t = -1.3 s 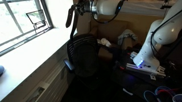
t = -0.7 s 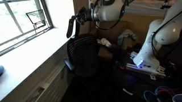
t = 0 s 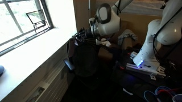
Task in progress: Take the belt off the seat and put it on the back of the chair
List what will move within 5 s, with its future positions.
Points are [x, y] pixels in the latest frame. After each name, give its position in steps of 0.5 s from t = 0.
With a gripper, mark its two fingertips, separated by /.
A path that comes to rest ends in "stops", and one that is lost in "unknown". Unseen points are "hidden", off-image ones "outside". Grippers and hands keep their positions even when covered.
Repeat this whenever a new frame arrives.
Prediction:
brown leather belt: [72, 47] [72, 52] [73, 60] [74, 67] [72, 56] [72, 44] [74, 35] [68, 30] [72, 25] [84, 19] [86, 17]
gripper: [74, 38]/[74, 38] [74, 45]/[74, 46] [78, 67]/[78, 68] [81, 69]/[81, 69] [77, 49]/[77, 49] [79, 24]/[78, 24] [87, 9]/[86, 10] outside outside outside outside

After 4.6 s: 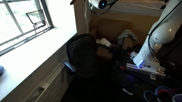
brown leather belt: [86, 18] [85, 17] [74, 17] [70, 23] [70, 27] [71, 29] [73, 34] [75, 41] [76, 43] [77, 47] [77, 50]
gripper: outside outside outside outside [72, 1]/[72, 1] outside/[75, 1] [82, 17]/[82, 17] [89, 32]/[90, 33] [92, 40]/[92, 41] [92, 43]/[93, 45] [92, 45]/[93, 49]

